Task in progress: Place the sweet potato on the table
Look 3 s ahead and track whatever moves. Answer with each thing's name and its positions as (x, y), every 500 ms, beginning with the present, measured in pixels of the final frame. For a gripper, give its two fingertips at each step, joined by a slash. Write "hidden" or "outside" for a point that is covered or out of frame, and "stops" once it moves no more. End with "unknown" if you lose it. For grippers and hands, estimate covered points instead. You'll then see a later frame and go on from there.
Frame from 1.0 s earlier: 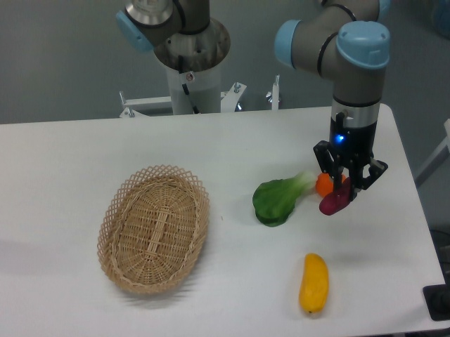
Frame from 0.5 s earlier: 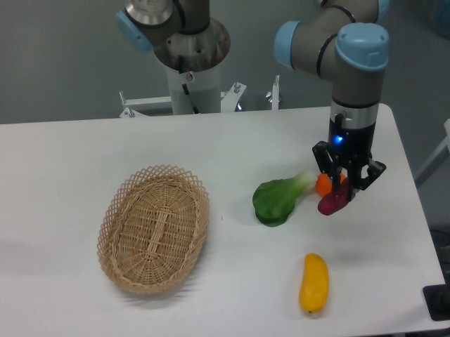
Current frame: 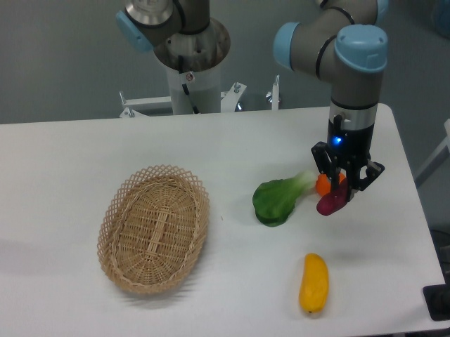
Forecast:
purple sweet potato: (334, 199) (336, 205) (338, 222) (334, 233) (331, 235) (334, 237) (335, 237)
gripper: (348, 198)/(335, 193) (350, 204)/(338, 198) (353, 225)/(342, 220) (344, 233)/(334, 227) (341, 236)/(331, 228) (362, 238)/(330, 217) (390, 233)/(351, 215)

